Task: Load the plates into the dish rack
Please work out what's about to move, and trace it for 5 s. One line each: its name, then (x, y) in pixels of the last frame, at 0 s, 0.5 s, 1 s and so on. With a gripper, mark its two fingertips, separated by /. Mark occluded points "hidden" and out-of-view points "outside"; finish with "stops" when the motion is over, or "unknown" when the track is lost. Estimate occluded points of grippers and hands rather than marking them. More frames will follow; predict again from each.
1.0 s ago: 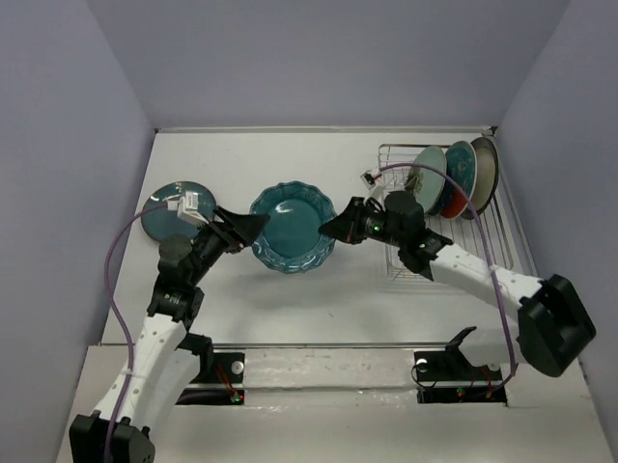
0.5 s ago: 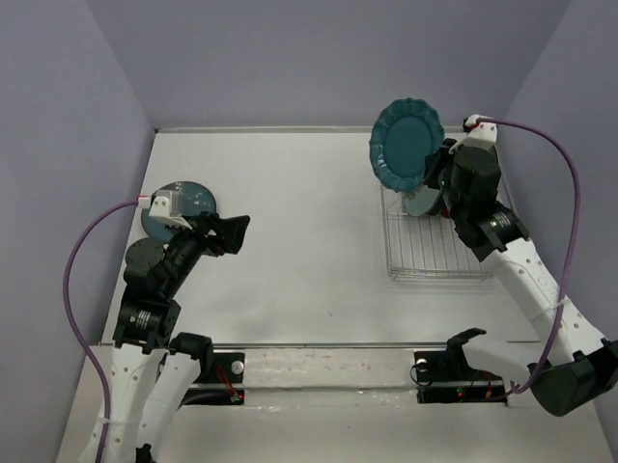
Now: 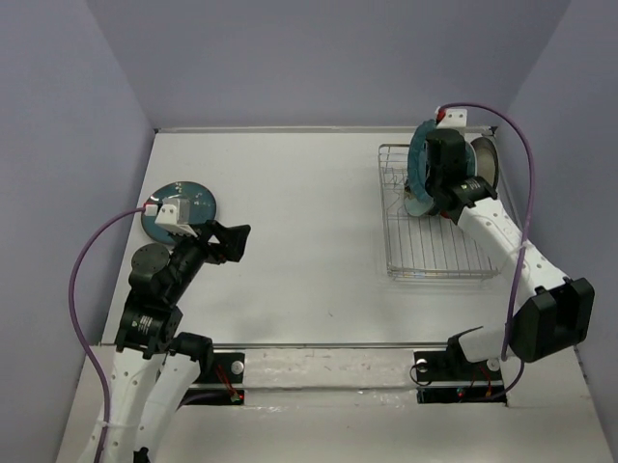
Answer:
teal scalloped plate: (422, 162) (416, 175) (415, 182) stops
dark teal round plate: (179, 211) (179, 211) (179, 211) (179, 211) (179, 211) (189, 202) (237, 205) (274, 217) (301, 219) (364, 181) (417, 168)
robot's left gripper: (218, 222)/(248, 225) (217, 222)/(247, 224) (225, 226)/(252, 219) (199, 253)/(215, 229) (174, 262)/(180, 234) (179, 223)/(179, 221) (221, 227)/(221, 227) (243, 236)/(243, 236) (252, 245)/(259, 238) (225, 208)/(250, 212) (227, 222)/(253, 225)
robot's right gripper: (447, 162)/(449, 162) (440, 172)/(441, 172) (417, 179)/(439, 183) (411, 171)/(442, 177) (393, 199)/(419, 200) (388, 201)/(413, 200) (338, 217)/(359, 212) (313, 228)/(335, 226) (311, 227)/(312, 227) (400, 181)/(402, 181) (434, 176)/(436, 176)

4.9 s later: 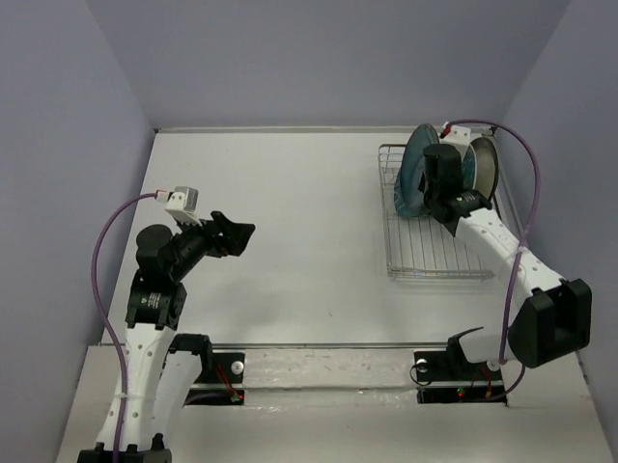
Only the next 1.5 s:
dark teal round plate: (419, 166) (407, 175) (403, 178) (403, 178)
robot's right gripper: (437, 174)/(439, 174) (416, 182)/(423, 183) (415, 155)/(450, 162) (443, 203)/(473, 190)

